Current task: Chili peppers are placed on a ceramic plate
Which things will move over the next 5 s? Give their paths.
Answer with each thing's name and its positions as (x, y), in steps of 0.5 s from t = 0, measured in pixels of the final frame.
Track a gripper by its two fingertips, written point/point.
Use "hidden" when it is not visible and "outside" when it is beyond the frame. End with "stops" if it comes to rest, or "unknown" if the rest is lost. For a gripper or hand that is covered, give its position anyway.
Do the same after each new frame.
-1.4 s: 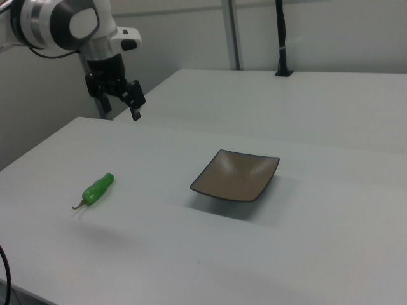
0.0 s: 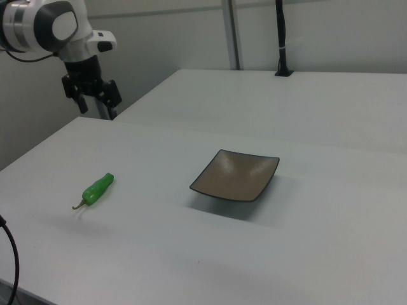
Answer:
green chili pepper: (97, 190) (97, 190) (97, 190) (97, 190) (97, 190) (98, 190) (99, 191) (99, 174) (100, 153) (100, 131) (132, 128)
gripper: (114, 118)/(87, 113) (85, 125)/(60, 119) (83, 142)/(60, 137) (97, 158)/(75, 156) (106, 180)/(84, 179) (110, 192)/(89, 190) (106, 196)/(97, 196) (107, 185)/(98, 185) (98, 156)/(87, 155) (109, 139)/(96, 138) (142, 137)/(129, 135)

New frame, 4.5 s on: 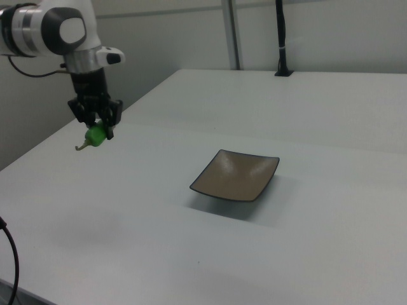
green chili pepper: (100, 130) (136, 128) (194, 136) (215, 148) (232, 160) (242, 168) (242, 170) stops
gripper: (111, 138)/(98, 137) (146, 137)/(134, 135) (203, 144)/(191, 141) (230, 153)/(219, 150) (246, 169)/(235, 166) (249, 176)/(238, 173) (251, 169)/(226, 163) (225, 141)/(197, 135) (179, 129)/(150, 120) (146, 125)/(118, 119) (149, 127)/(122, 122)

